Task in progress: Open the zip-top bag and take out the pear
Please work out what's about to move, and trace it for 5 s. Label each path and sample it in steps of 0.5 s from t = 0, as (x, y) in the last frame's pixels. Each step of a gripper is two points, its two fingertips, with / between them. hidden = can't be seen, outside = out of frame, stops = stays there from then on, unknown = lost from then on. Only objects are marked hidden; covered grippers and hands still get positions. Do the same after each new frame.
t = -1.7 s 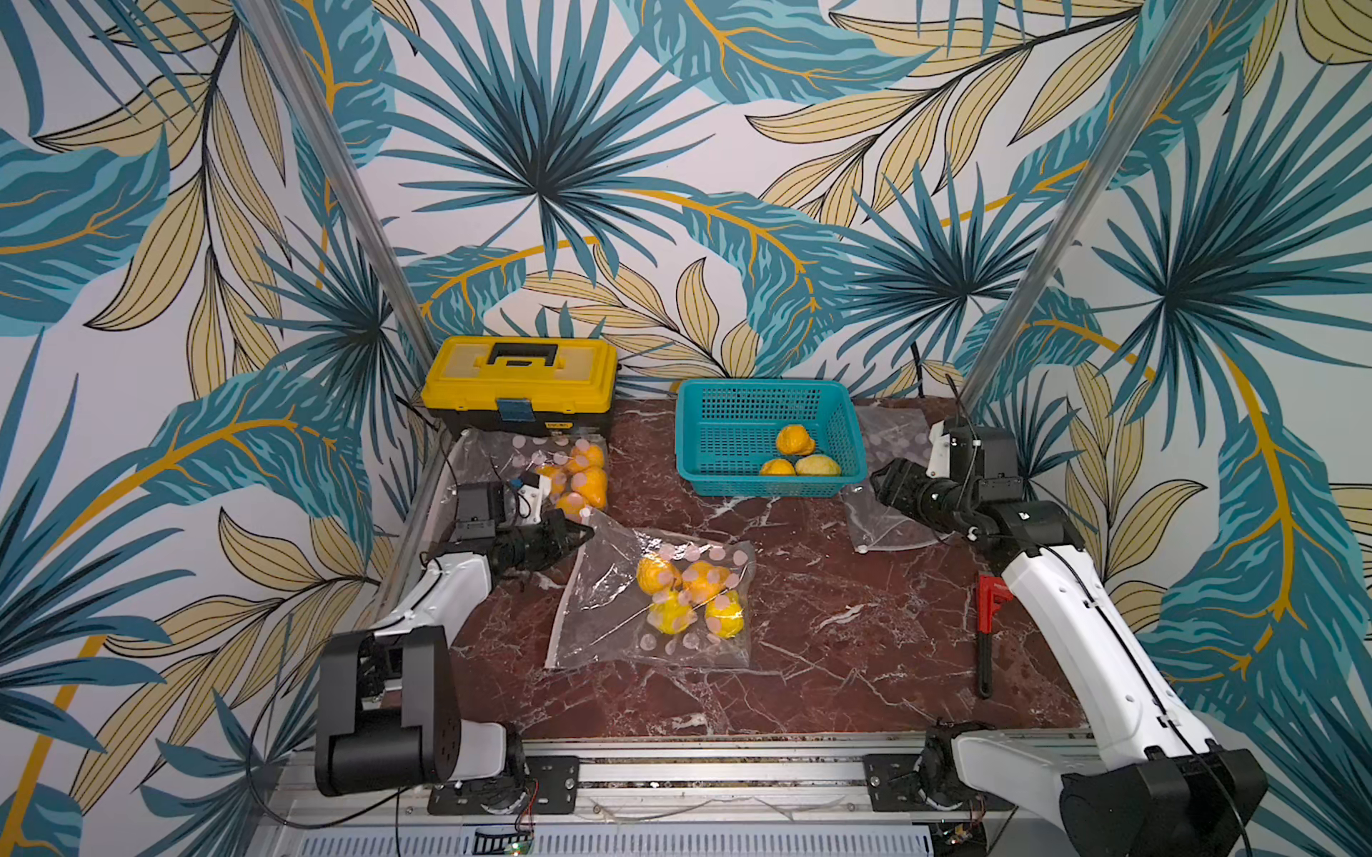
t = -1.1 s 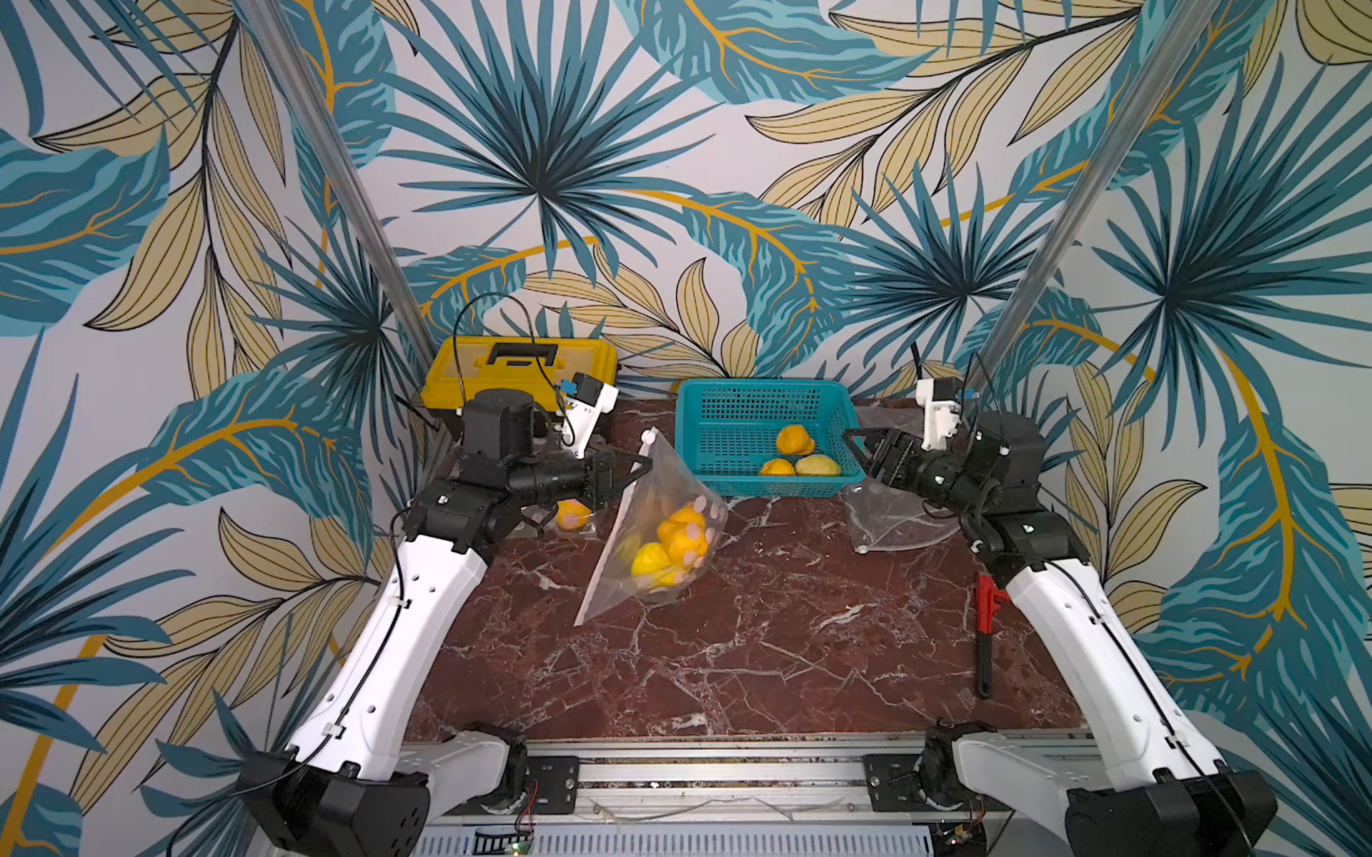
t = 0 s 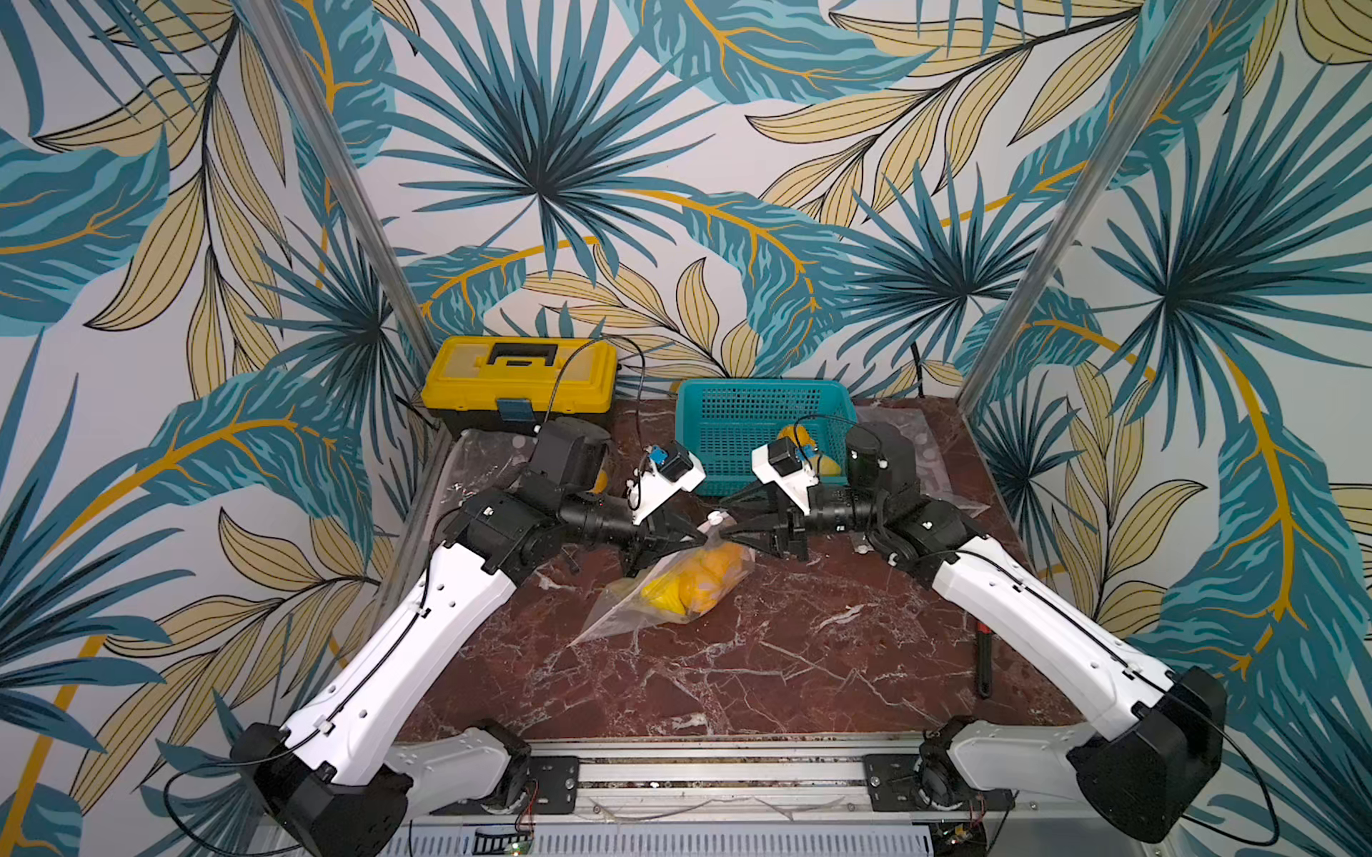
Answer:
clear zip-top bag: (673, 583) (670, 583) (669, 581) (675, 582) (708, 562) (755, 527) (737, 536) (712, 555) (706, 551) (694, 550) (660, 556)
orange pear: (699, 589) (696, 589) (695, 590) (700, 591) (727, 587) (767, 578) (772, 574) (755, 583) (749, 583) (733, 582) (678, 576)
orange pear: (725, 563) (725, 565) (726, 568) (725, 565) (754, 565) (802, 570) (793, 557) (780, 568) (779, 568) (762, 567) (682, 563)
yellow pear: (665, 593) (662, 592) (659, 589) (667, 593) (696, 587) (733, 570) (733, 570) (716, 581) (712, 578) (700, 579) (651, 590)
yellow pear: (684, 587) (682, 587) (682, 586) (686, 586) (716, 579) (763, 566) (759, 563) (746, 574) (742, 572) (725, 572) (653, 581)
robot's left gripper: (705, 539)/(705, 540) (697, 528)/(702, 542) (705, 514)/(711, 527) (706, 524)/(708, 528) (680, 529)/(682, 532) (652, 535)/(654, 539) (653, 546)/(655, 549) (649, 515)/(663, 536) (680, 520)/(684, 527) (638, 496)/(638, 496) (548, 466)/(548, 466)
robot's right gripper: (722, 534)/(722, 506) (716, 524)/(716, 524) (713, 527)/(713, 527) (717, 526)/(717, 525) (762, 500)/(763, 500) (827, 468)/(827, 468) (755, 485)/(755, 485) (740, 501)/(740, 501) (740, 502)/(740, 502) (748, 498)/(768, 465) (754, 496)/(779, 464)

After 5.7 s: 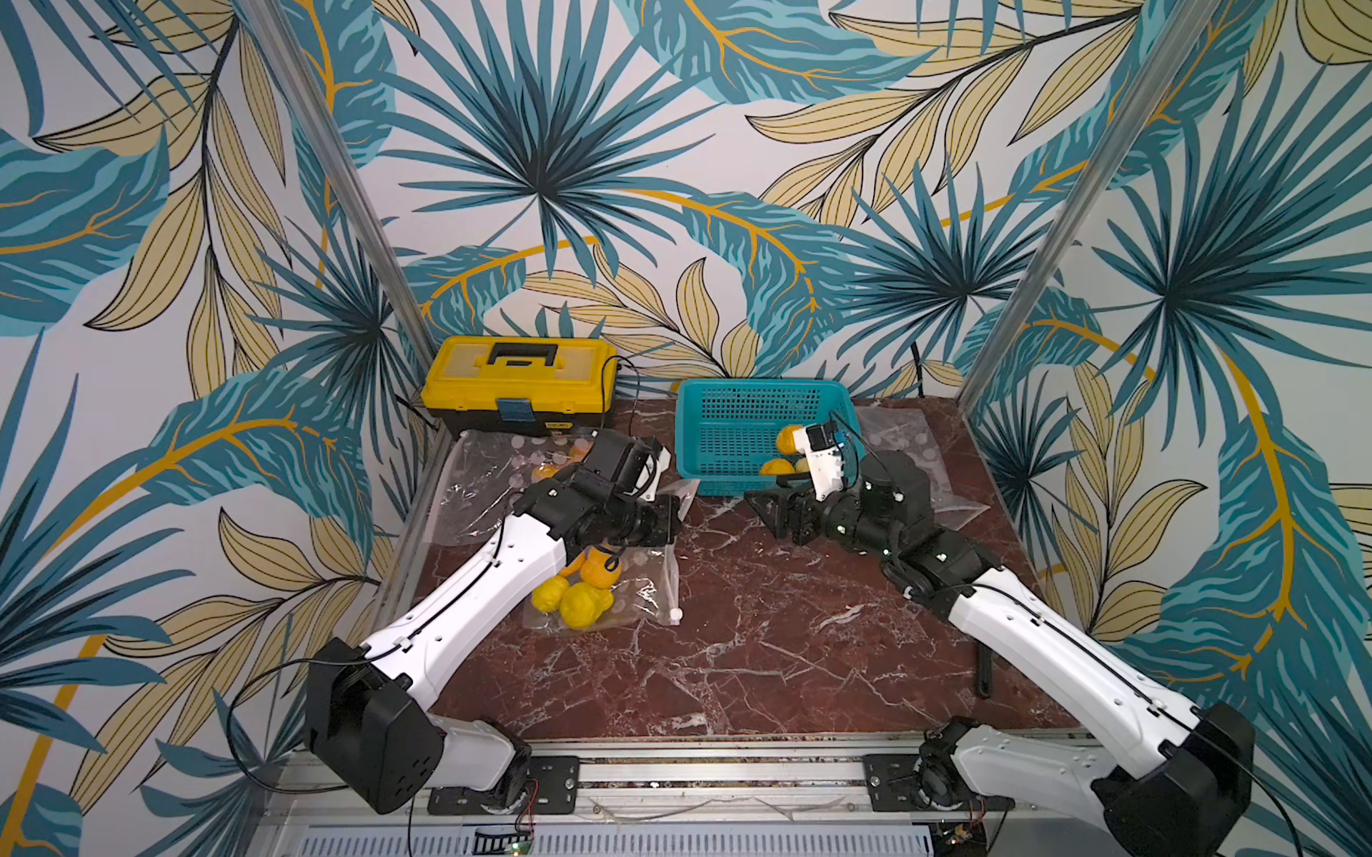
clear zip-top bag: (613, 566) (629, 572) (639, 576) (651, 575) (677, 579) (681, 572) (674, 572) (674, 577) (667, 580) stops
orange pear: (600, 568) (618, 570) (628, 572) (635, 575) (656, 576) (667, 573) (665, 570) (660, 569) (646, 566) stops
yellow pear: (583, 606) (603, 609) (615, 611) (617, 610) (636, 608) (650, 606) (649, 604) (644, 605) (629, 606) stops
yellow pear: (551, 593) (570, 597) (581, 600) (587, 598) (605, 590) (617, 585) (617, 586) (615, 587) (603, 585) stops
robot's left gripper: (682, 528)/(682, 528) (715, 541)/(715, 541) (711, 535)/(712, 535) (696, 539)/(696, 539) (699, 548)/(699, 548) (703, 541)/(703, 541) (720, 539)/(720, 539) (729, 538)/(729, 538) (720, 530)/(746, 533) (637, 524)/(647, 523) (629, 550)/(633, 549)
robot's right gripper: (747, 496)/(776, 480) (715, 516)/(729, 525) (699, 529)/(705, 535) (731, 540)/(732, 540) (777, 559)/(778, 559) (788, 543)/(809, 546) (736, 528)/(747, 535) (706, 536)/(714, 544) (701, 549)/(713, 560) stops

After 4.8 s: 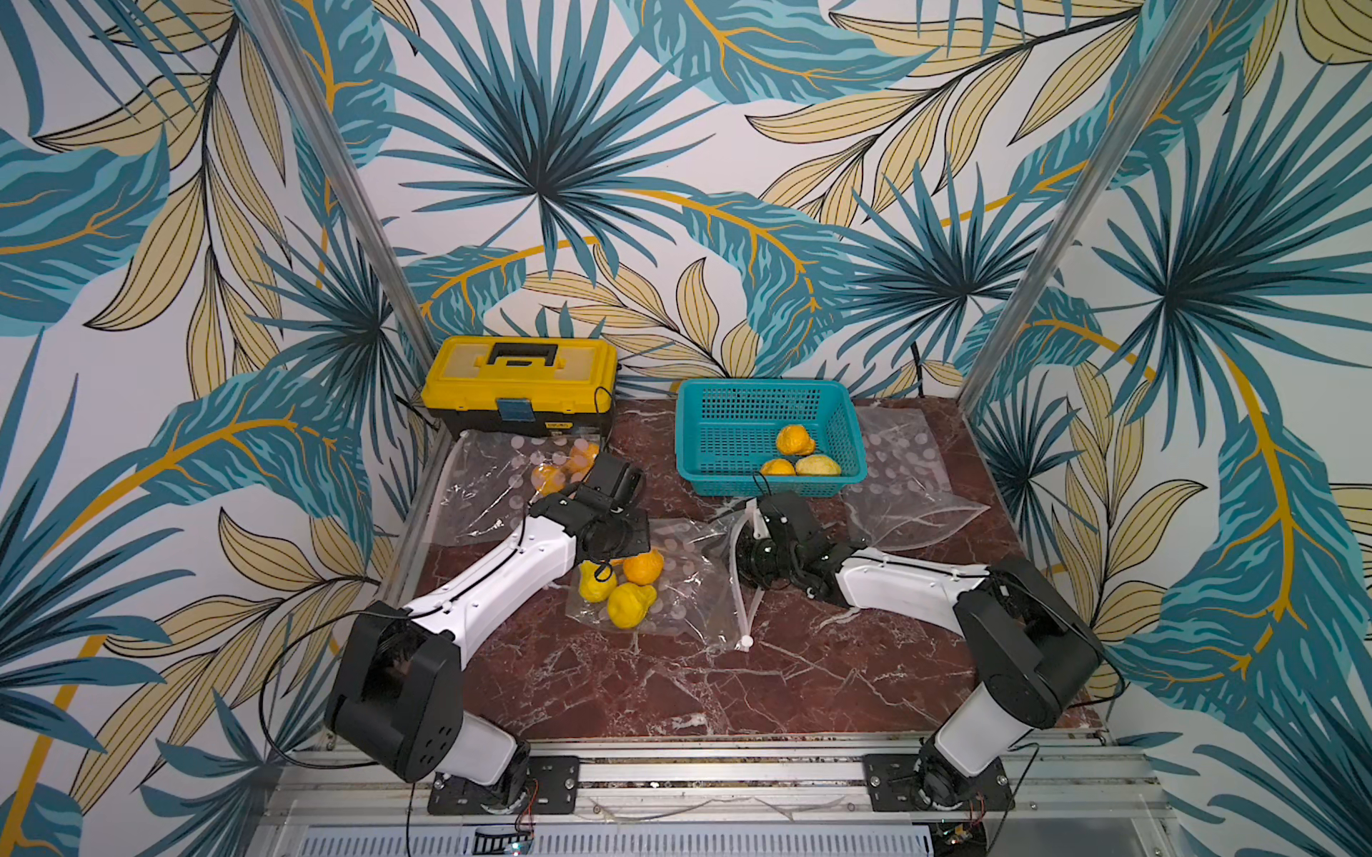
orange pear: (641, 566) (657, 560) (672, 557) (674, 557) (685, 554) (697, 553) (707, 554) (752, 561) (784, 494) (780, 445) (765, 444)
robot's left gripper: (632, 540)/(636, 539) (635, 564)/(639, 563) (660, 574)/(661, 573) (648, 553)/(656, 552) (662, 545)/(672, 543) (682, 573)/(683, 573) (673, 583)/(673, 583) (666, 580)/(666, 580) (661, 580)/(665, 579) (661, 562)/(670, 561) (638, 565)/(649, 563)
robot's right gripper: (704, 552)/(717, 563) (702, 554)/(718, 565) (691, 547)/(712, 554) (692, 549)/(715, 546) (689, 548)/(713, 543) (689, 547)/(719, 541) (691, 550)/(714, 546) (733, 557)/(758, 554) (783, 479)/(810, 479) (768, 431)/(792, 430) (749, 432)/(775, 430)

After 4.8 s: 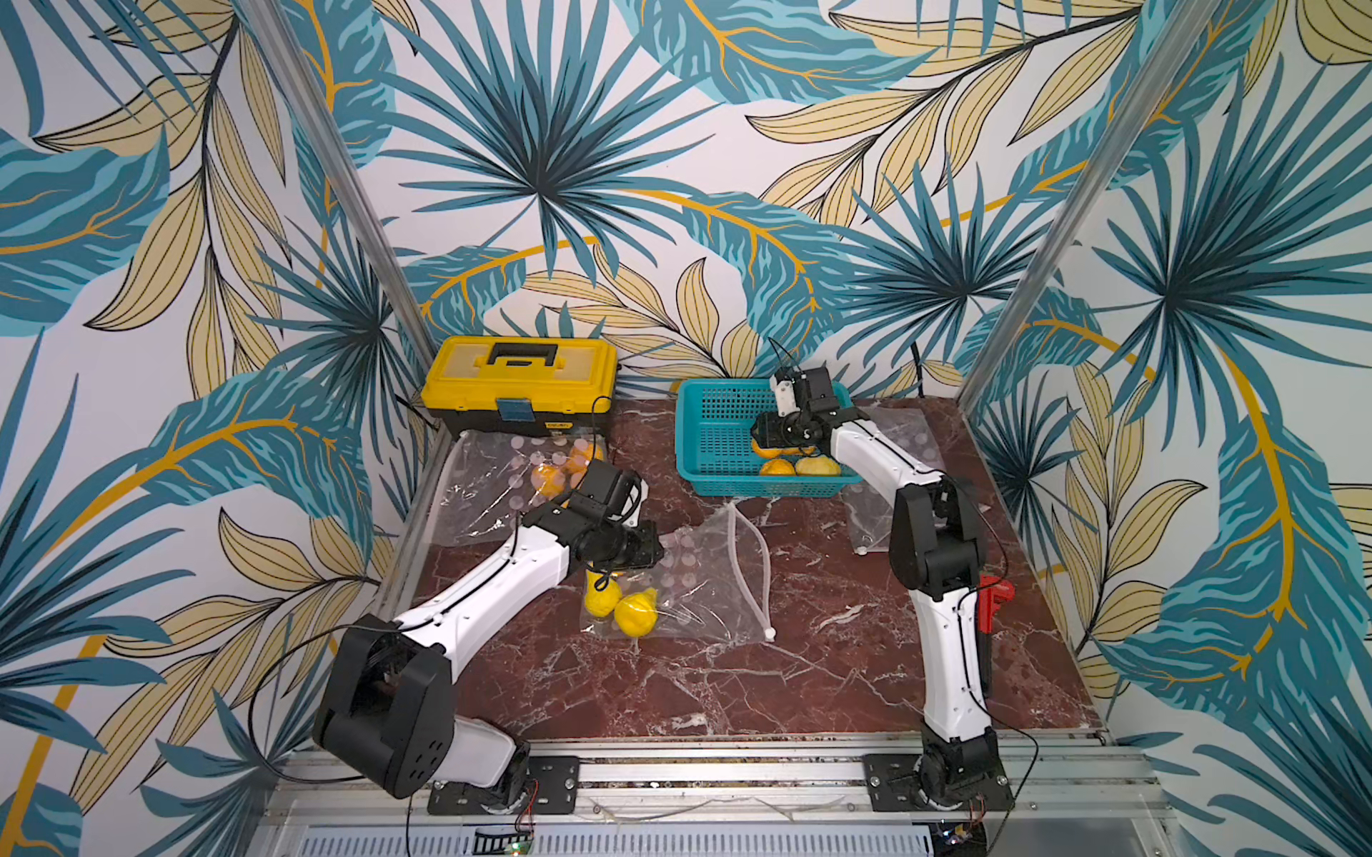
yellow pear: (637, 615) (637, 615) (637, 615) (641, 608) (646, 600) (650, 589) (653, 585) (652, 585) (675, 589) (686, 591) (686, 594)
robot's left gripper: (652, 555)/(662, 553) (618, 586)/(632, 583) (604, 604)/(617, 600) (611, 615)/(622, 612) (620, 626)/(628, 623) (625, 613)/(632, 611) (615, 612)/(621, 610) (629, 568)/(636, 565) (644, 586)/(648, 585) (659, 587)/(665, 587) (651, 582)/(662, 579)
robot's right gripper: (754, 431)/(777, 429) (749, 430)/(779, 426) (768, 434)/(797, 430) (755, 546)/(773, 544) (733, 578)/(746, 578) (741, 597)/(754, 598) (761, 600)/(774, 601) (756, 599)/(770, 601) (746, 574)/(760, 577) (715, 568)/(727, 572) (715, 571)/(727, 575)

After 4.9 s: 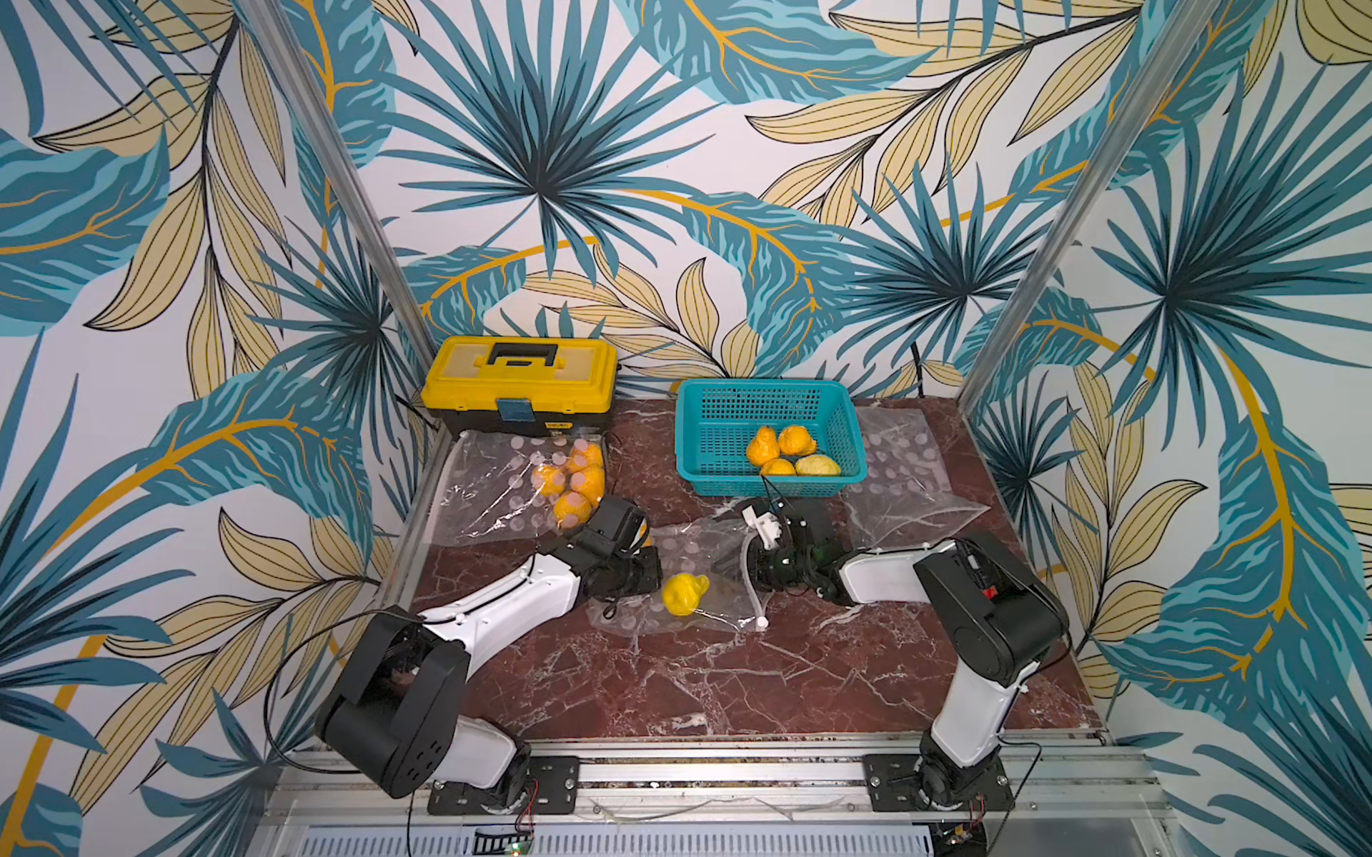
yellow pear: (684, 593) (697, 599) (701, 618) (702, 621) (718, 603) (768, 556) (769, 470) (740, 439) hidden hidden hidden
robot's left gripper: (651, 578)/(662, 576) (664, 610)/(671, 609) (679, 600)/(684, 599) (680, 601)/(685, 600) (680, 601)/(685, 600) (680, 601)/(685, 600) (676, 595)/(686, 593) (647, 560)/(660, 556) (610, 544)/(627, 539) stops
robot's right gripper: (713, 569)/(725, 573) (713, 578)/(727, 581) (694, 598)/(716, 586) (697, 638)/(722, 611) (709, 627)/(735, 605) (761, 576)/(797, 564) (759, 473)/(796, 467) (721, 445)/(753, 440) (715, 462)/(748, 456) (721, 439)/(755, 430) (714, 461)/(747, 454)

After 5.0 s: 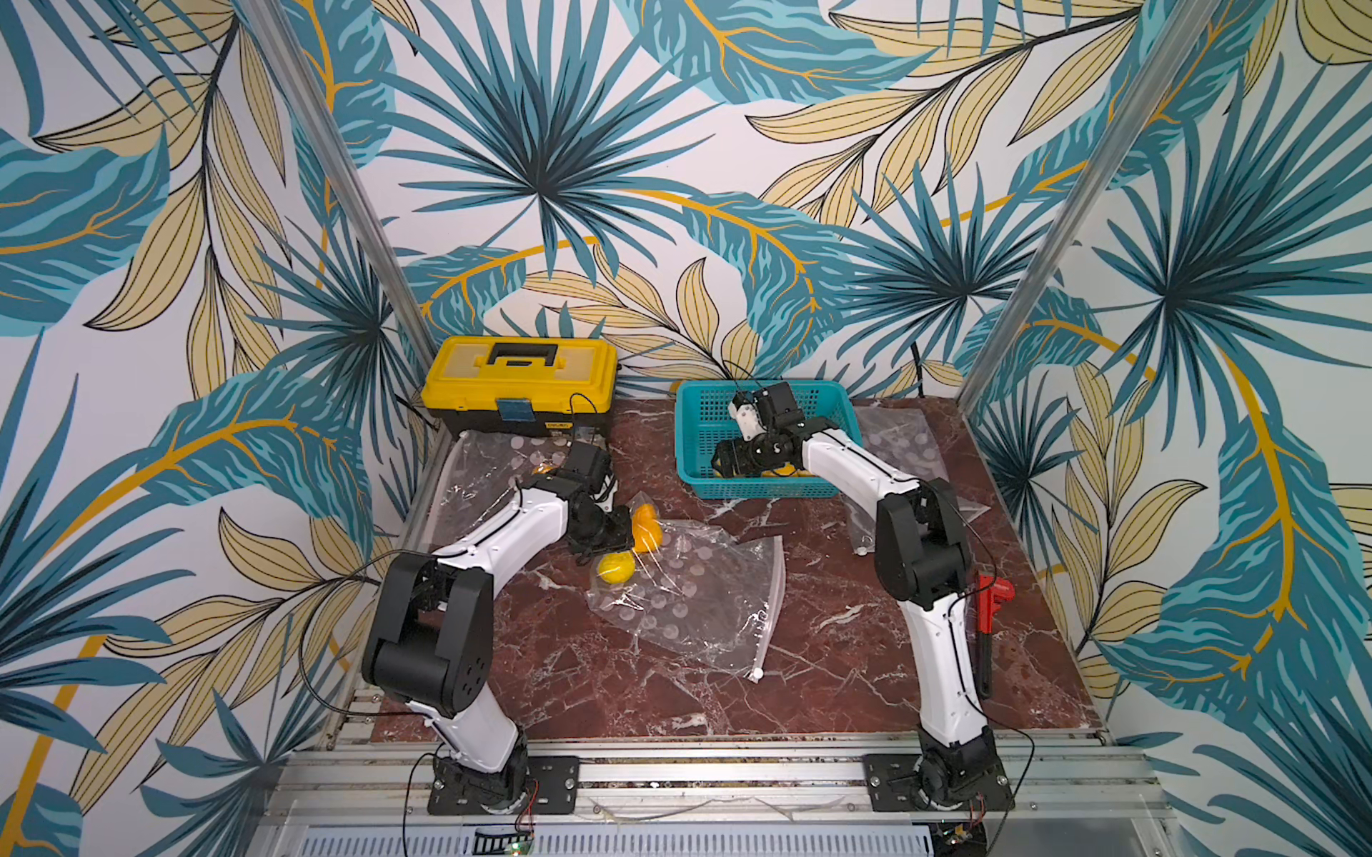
orange pear: (645, 529) (646, 540) (647, 553) (645, 555) (645, 555) (643, 555) (643, 558) (642, 560) (641, 563) (647, 563) (655, 539)
yellow pear: (615, 566) (623, 585) (632, 609) (632, 615) (634, 617) (635, 615) (637, 620) (639, 625) (641, 630) (645, 626) (649, 602)
robot's left gripper: (615, 547)/(633, 543) (622, 558)/(638, 554) (627, 575)/(643, 569) (608, 600)/(629, 592) (625, 593)/(625, 593) (635, 555)/(636, 555) (609, 614)/(630, 604) (635, 597)/(635, 597) (610, 591)/(634, 582) (626, 600)/(641, 596) (643, 567)/(643, 567)
robot's right gripper: (714, 464)/(747, 456) (717, 456)/(753, 448) (743, 475)/(785, 468) (771, 557)/(812, 556) (784, 579)/(793, 580) (779, 581)/(780, 581) stops

